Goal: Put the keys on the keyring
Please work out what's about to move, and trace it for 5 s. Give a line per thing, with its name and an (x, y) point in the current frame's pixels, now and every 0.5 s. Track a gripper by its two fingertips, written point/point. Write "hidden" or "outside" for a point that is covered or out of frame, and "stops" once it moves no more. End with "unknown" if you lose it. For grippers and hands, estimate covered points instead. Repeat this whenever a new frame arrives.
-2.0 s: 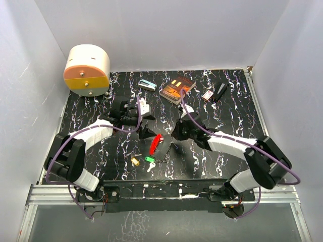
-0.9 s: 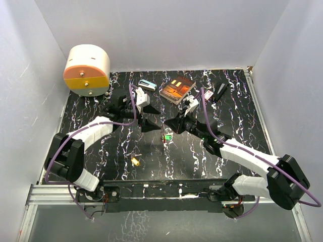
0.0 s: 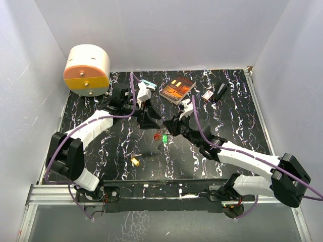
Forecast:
key with green tag: (165, 139) (165, 140) (165, 139) (167, 141) (168, 141) (165, 143) (167, 146) (166, 153) (167, 154) (171, 151) (168, 151)

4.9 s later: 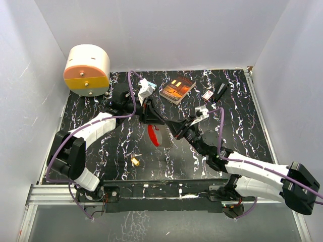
large keyring with red handle: (159, 136) (157, 136) (135, 123) (126, 122) (128, 125) (132, 133) (135, 140) (135, 141) (133, 138) (125, 130) (116, 125)
key with green tag: (169, 151) (167, 151) (147, 141) (137, 137) (140, 141) (144, 148) (149, 156) (150, 159) (148, 159) (136, 147) (130, 138)
robot's left gripper: (165, 121)/(164, 123) (163, 122)/(162, 123) (140, 110)/(140, 111) (128, 110)/(129, 111) (131, 112)/(132, 113) (135, 121)/(135, 122) (140, 128)/(139, 130) (140, 127)/(139, 128) (137, 124)/(137, 125) (127, 112)/(128, 113) (111, 105)/(112, 106)
robot's right gripper: (166, 120)/(167, 120) (167, 126)/(170, 125) (163, 137)/(167, 135) (144, 153)/(147, 151) (148, 144)/(152, 141) (157, 131)/(160, 129) (160, 134)/(163, 132) (160, 134)/(164, 131) (157, 144)/(160, 141) (144, 156)/(147, 153) (129, 154)/(133, 152)

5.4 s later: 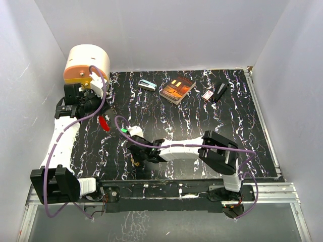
key with green tag: (124, 131) (119, 135) stops
key with yellow tag: (136, 160) (136, 160) (134, 160) (130, 157) stops
robot's right gripper: (134, 157)/(137, 156) (132, 157)/(136, 156) (132, 156)/(133, 156) (141, 154)/(142, 153) (131, 153)/(135, 150) (130, 158)/(134, 153) (131, 153)/(133, 149) (129, 154)/(132, 150) stops

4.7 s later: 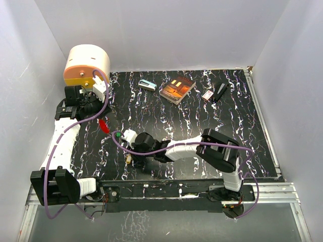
large keyring with red handle: (108, 123) (108, 123) (109, 123) (110, 124) (116, 128) (120, 132) (119, 135) (117, 136) stops
key with green tag: (118, 135) (118, 135) (117, 135) (119, 137) (130, 144) (135, 147) (133, 152) (131, 152) (128, 152) stops
key with yellow tag: (129, 158) (129, 158) (128, 157) (128, 154) (136, 139) (130, 129) (122, 126) (124, 126) (122, 127) (123, 129) (126, 131)
robot's left gripper: (110, 109)/(112, 110) (110, 109)/(112, 110) (110, 109)/(112, 109) (111, 109)/(112, 110) (120, 115)/(121, 116) (124, 118)/(124, 119) (124, 122)/(124, 123) (123, 124)/(124, 125) stops
robot's right gripper: (131, 156)/(133, 153) (130, 154)/(132, 151) (130, 154)/(132, 152) (132, 152)/(132, 152) (137, 134)/(138, 133) (128, 124)/(129, 123) (123, 120)/(124, 119) (124, 120)/(124, 119) (124, 122)/(125, 121) (124, 124)/(125, 123) (130, 131)/(131, 130)

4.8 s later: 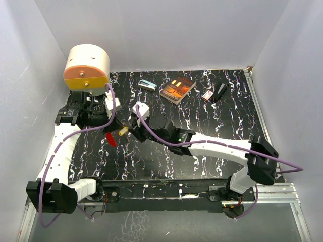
key with green tag: (128, 152) (126, 146) (126, 147) (125, 149) (126, 150) (126, 150) (125, 149) (126, 150) (124, 148) (124, 148) (126, 152)
key with yellow tag: (124, 131) (129, 131) (124, 127) (124, 131) (124, 133) (124, 136) (124, 140) (123, 138) (124, 136) (125, 132) (132, 123)
robot's left gripper: (123, 125)/(123, 127) (122, 123)/(123, 124) (123, 126)/(123, 127) (123, 128)/(123, 130) (123, 128)/(123, 130) (123, 128)/(123, 130) (122, 128)/(123, 130) (122, 130)/(122, 132) (122, 130)/(122, 132) (122, 129)/(122, 131) (122, 133)/(122, 134)
robot's right gripper: (129, 129)/(129, 128) (130, 129)/(131, 128) (123, 124)/(124, 123) (121, 126)/(122, 125) (127, 128)/(127, 127) (126, 133)/(126, 132) (123, 138)/(124, 137) (123, 133)/(124, 132) (124, 131)/(125, 131) (127, 128)/(128, 127) (136, 119)/(137, 118)

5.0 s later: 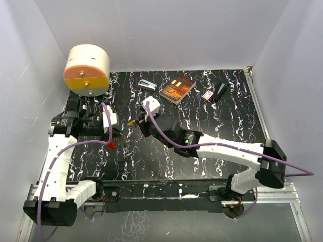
key with green tag: (126, 152) (123, 147) (123, 146) (122, 146) (122, 145) (122, 146) (122, 147) (122, 147) (121, 147) hidden hidden
key with yellow tag: (132, 123) (133, 132) (123, 135) (120, 136) (118, 136) (119, 137) (119, 136) (120, 137) (119, 138) hidden hidden
robot's left gripper: (122, 132)/(122, 134) (120, 127)/(120, 128) (120, 126)/(120, 127) (120, 127)/(120, 129) (120, 129)/(120, 131) (120, 131)/(120, 133) (120, 132)/(120, 134) (120, 132)/(120, 134) (118, 133)/(118, 135) stops
robot's right gripper: (136, 120)/(137, 119) (133, 130)/(134, 130) (124, 134)/(125, 133) (118, 131)/(118, 130) (118, 131)/(119, 130) (121, 131)/(121, 130) (121, 129)/(122, 129) (119, 129)/(120, 128) (118, 131)/(119, 130) (116, 134)/(117, 133) (115, 136)/(116, 135)

